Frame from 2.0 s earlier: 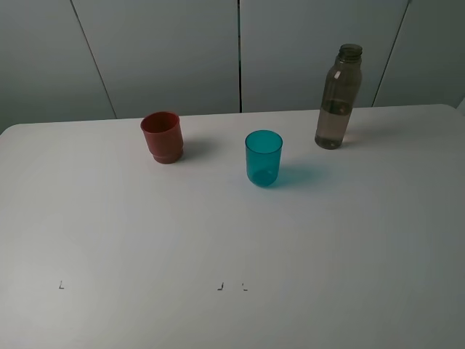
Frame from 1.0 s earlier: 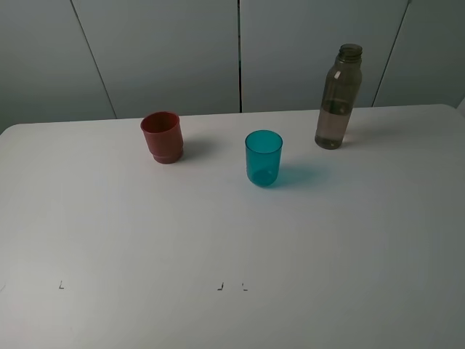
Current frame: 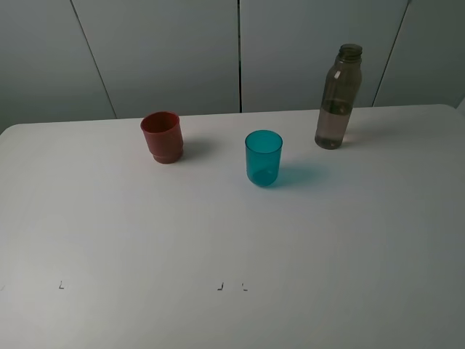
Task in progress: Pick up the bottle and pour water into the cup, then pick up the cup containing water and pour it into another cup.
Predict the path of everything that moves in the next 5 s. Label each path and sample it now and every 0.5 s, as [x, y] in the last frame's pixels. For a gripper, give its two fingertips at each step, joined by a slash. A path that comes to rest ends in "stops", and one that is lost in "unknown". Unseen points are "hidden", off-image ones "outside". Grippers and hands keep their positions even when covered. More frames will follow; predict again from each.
black robot gripper: outside outside outside [356, 118]/[358, 115] [329, 140]/[332, 137] [312, 135]/[315, 132] [315, 132]/[319, 129] [317, 129]/[322, 126] [313, 125]/[329, 120] [307, 121]/[336, 114] [306, 117]/[339, 110]

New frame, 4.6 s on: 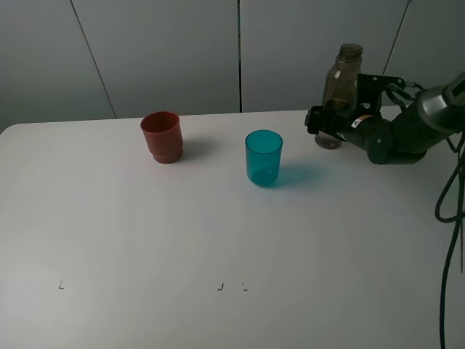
smoky transparent bottle: [339, 98] [339, 98] [339, 98] [339, 98] [338, 97] [337, 96] [335, 96] [331, 96] [321, 80] [313, 78] [310, 82]
black robot gripper: [306, 120]/[338, 113] [306, 117]/[339, 110] [307, 114]/[340, 107] [307, 111]/[341, 104] [306, 111]/[338, 104] [305, 111]/[335, 105] [305, 112]/[333, 105] [302, 114]/[330, 105] [297, 99]/[324, 88] [297, 97]/[319, 80] [299, 100]/[316, 78]

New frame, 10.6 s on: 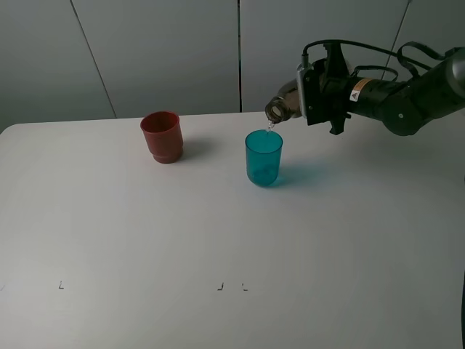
smoky transparent bottle: [309, 91] [310, 90] [312, 89] [314, 88] [314, 86] stops
black robot gripper: [312, 104]/[307, 75] [312, 103]/[308, 74] [314, 102]/[309, 74] [316, 101]/[312, 73] [317, 100]/[311, 72] stops

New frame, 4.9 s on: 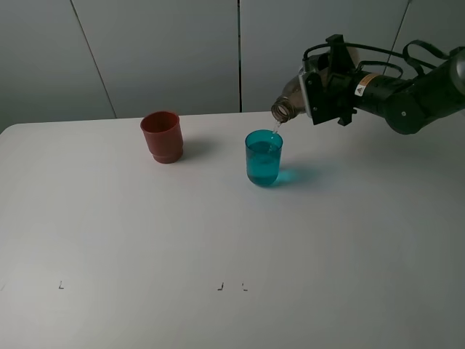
smoky transparent bottle: [315, 83] [312, 85] [308, 87] [309, 77] [322, 66] [329, 75] [336, 84] [342, 91] stops
black robot gripper: [320, 97]/[310, 69] [315, 99]/[310, 71] [309, 101]/[310, 72] [299, 94]/[316, 71] [302, 86]/[328, 73] [307, 93]/[334, 82] [313, 99]/[339, 91] [318, 104]/[343, 98] stops

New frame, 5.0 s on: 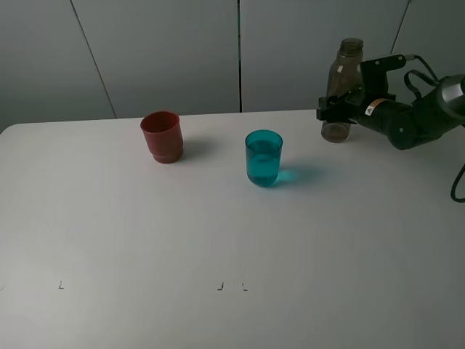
black robot gripper: [319, 104]/[345, 98] [315, 104]/[349, 97] [322, 109]/[354, 102] [318, 131]/[351, 118] [306, 163]/[344, 140] [292, 176]/[331, 150] [278, 178]/[314, 152] [264, 180]/[297, 155] [250, 174]/[282, 148] [244, 174]/[274, 148] [242, 170]/[272, 145]

